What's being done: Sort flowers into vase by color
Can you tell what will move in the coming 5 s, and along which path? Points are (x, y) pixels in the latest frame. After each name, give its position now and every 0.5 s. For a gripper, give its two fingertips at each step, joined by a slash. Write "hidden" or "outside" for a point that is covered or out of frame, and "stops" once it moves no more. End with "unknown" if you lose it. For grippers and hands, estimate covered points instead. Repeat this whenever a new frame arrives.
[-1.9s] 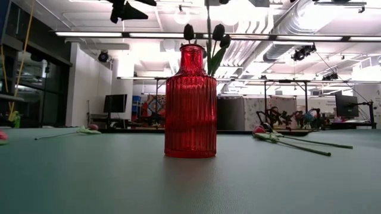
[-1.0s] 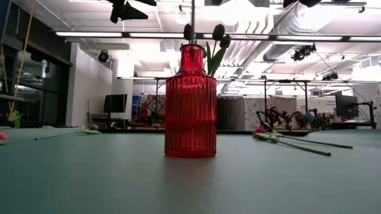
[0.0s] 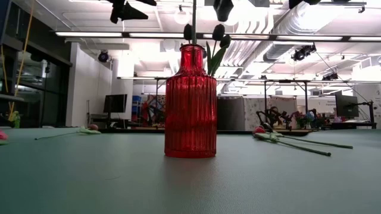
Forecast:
tulip with green stem: (194, 39) (194, 51) (193, 62) stops
red tulip: (285, 141) (285, 141) (285, 141) (285, 141) (285, 141) (285, 126) (271, 67) hidden (182, 13) (188, 15) (193, 22)
robot's right gripper: outside outside/(202, 0) (271, 24)/(270, 55) (266, 116)/(289, 127) (265, 139)/(285, 140) (277, 141)/(279, 141) (244, 29)/(244, 29) outside outside outside outside

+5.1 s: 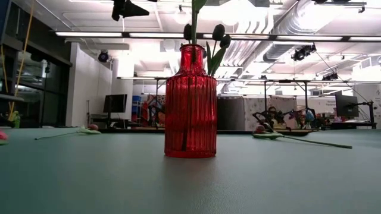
red tulip: (194, 23) (195, 40) (195, 60) stops
pinkish-red tulip: (2, 138) (2, 138) (2, 138) (2, 138) (2, 138) (2, 138) (2, 138) (2, 138) (22, 118) (40, 100) hidden
robot's left gripper: (150, 13)/(157, 0) (150, 13)/(157, 1) (149, 13)/(156, 1) (151, 12)/outside (71, 61)/(88, 47) outside outside outside outside (69, 78)/(70, 78) outside
robot's right gripper: outside outside outside outside/(297, 22) (338, 62)/(342, 77) (327, 64)/(341, 78) (324, 63)/(343, 77) (325, 63)/(338, 78) (333, 67)/(342, 79) (330, 57)/(339, 75) (312, 45)/(322, 67)

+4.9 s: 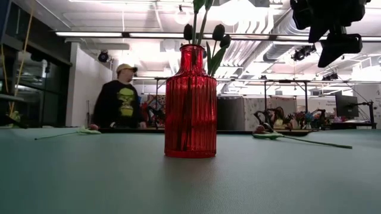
pinkish-red tulip: hidden (196, 10) (201, 19) (186, 15) (194, 23) (194, 35) (193, 52) (194, 60) stops
dusky orange flower: (295, 139) (295, 139) (295, 139) (295, 139) (295, 139) (295, 139) (295, 139) (295, 139) (295, 139) (296, 132) (298, 96)
robot's right gripper: (312, 46)/(322, 67) (311, 46)/(321, 67) (311, 46)/(321, 67) (311, 46)/(321, 67) (311, 46)/(321, 67) (311, 46)/(321, 67) (311, 46)/(321, 67) (316, 54)/(328, 72) (271, 112)/(286, 113) (269, 140)/(284, 139) (289, 122)/(290, 122)

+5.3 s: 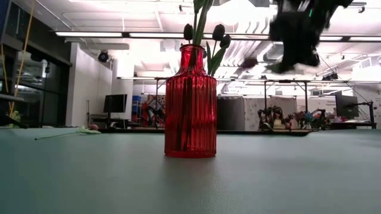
dusky orange flower: (300, 75) (225, 23) (196, 32) (195, 38) (202, 37) (235, 28) (256, 25) stops
robot's left gripper: outside outside outside outside outside (140, 16)/(139, 3) (158, 73)/(140, 73) (174, 63)/(166, 76) (169, 86)/(151, 93) (169, 83)/(160, 95) (165, 110)/(147, 108)
robot's right gripper: (282, 75)/(282, 75) outside (190, 10)/(190, 10) (189, 20)/(189, 20) (194, 13)/(194, 13) outside outside stops

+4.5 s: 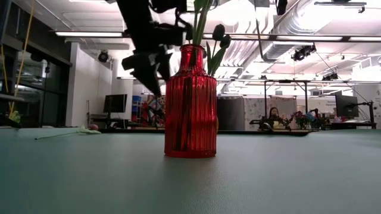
dusky orange flower: (257, 25) (258, 25) (258, 25) (258, 25) (258, 25) (258, 25) (252, 23) (235, 24) (229, 26) (229, 21) (230, 19)
yellow glass vase: (199, 125) (199, 125) (199, 125) (206, 125) (207, 117) (191, 97) (183, 83) (210, 85) (221, 81) (220, 80) (220, 74)
robot's left gripper: (169, 83)/(160, 95) (165, 110)/(147, 108) (197, 95)/(163, 107) (207, 115)/(171, 136) (203, 128)/(184, 142) (175, 109)/(172, 110) (172, 101)/(181, 92) (213, 103)/(226, 92) (216, 99)/(229, 88) (215, 97)/(228, 89) (216, 89)/(229, 78)

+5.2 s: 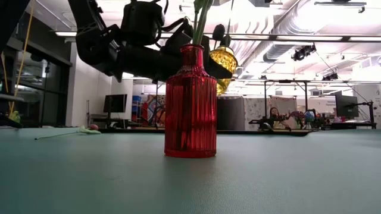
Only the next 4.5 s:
dusky orange flower: (230, 19) (229, 26) (232, 30) (231, 31) (230, 33) (222, 41) (217, 44) stops
yellow glass vase: (220, 70) (220, 68) (221, 80) (221, 90) (220, 101) (217, 110) (208, 116) hidden hidden hidden
robot's left gripper: (217, 86)/(230, 75) (216, 85)/(229, 75) (215, 89)/(228, 81) (216, 92)/(228, 85) (212, 110)/(224, 109) (207, 132)/(218, 134) (203, 141)/(212, 146) (199, 145)/(209, 151) (194, 134)/(204, 141) (189, 129)/(197, 136)
robot's right gripper: outside outside (227, 29)/(227, 29) (226, 27)/(226, 27) (224, 19)/(224, 19) (210, 30)/(210, 30) (210, 22)/(210, 22) stops

